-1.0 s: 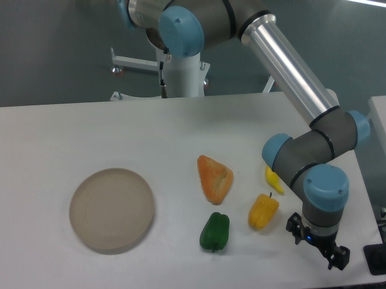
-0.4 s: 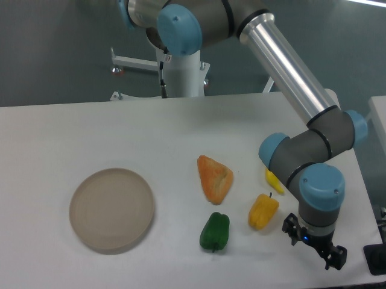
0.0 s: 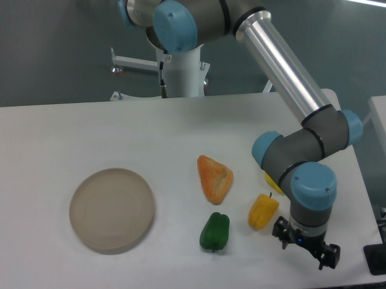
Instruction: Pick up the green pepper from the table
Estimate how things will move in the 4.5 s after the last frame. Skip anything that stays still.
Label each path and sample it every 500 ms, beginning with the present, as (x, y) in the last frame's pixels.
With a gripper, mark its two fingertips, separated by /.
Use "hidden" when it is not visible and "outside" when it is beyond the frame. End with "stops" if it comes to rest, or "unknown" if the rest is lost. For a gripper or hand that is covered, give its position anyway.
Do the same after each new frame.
green pepper: (215, 232) (215, 232) (215, 232) (215, 232) (215, 232) (215, 232) (215, 232) (217, 232) (236, 223) (256, 206)
gripper: (323, 265)/(289, 245) (294, 253)/(258, 241) (264, 233)/(230, 225) (249, 235)/(215, 227) (245, 235)/(212, 226) (236, 232)/(204, 223) (234, 233)/(203, 223) (224, 232)/(213, 228) (236, 227)/(224, 223) (267, 204)/(255, 199)

